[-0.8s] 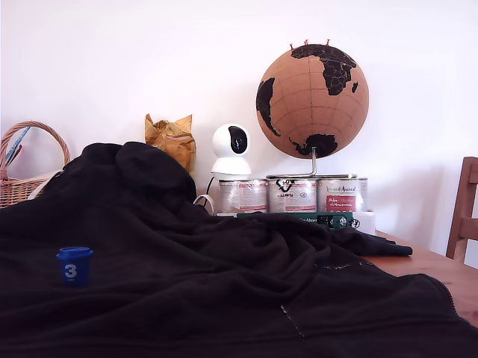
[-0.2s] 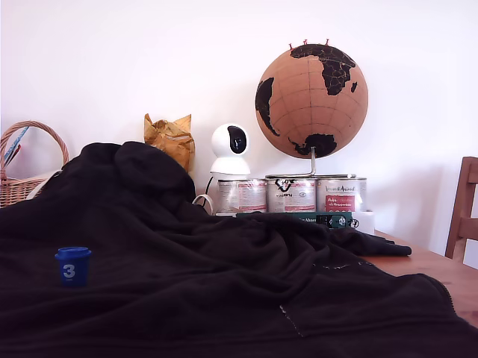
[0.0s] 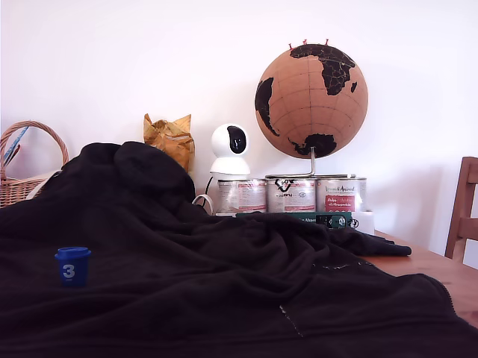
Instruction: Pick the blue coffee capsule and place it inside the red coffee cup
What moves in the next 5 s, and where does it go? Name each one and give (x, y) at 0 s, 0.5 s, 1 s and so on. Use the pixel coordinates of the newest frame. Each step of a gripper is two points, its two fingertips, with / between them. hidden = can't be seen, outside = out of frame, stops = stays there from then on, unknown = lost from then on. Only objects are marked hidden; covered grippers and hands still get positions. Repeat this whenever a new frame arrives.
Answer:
blue coffee capsule: (73, 266) (73, 266) (73, 266) (73, 266) (73, 266) hidden hidden (39, 163) hidden hidden hidden
gripper: outside outside/(0, 140) (6, 218)/(36, 209) (26, 240)/(81, 229) (62, 261)/(114, 255) (66, 273)/(91, 272) (79, 187)/(95, 186) outside/(17, 169) outside outside outside

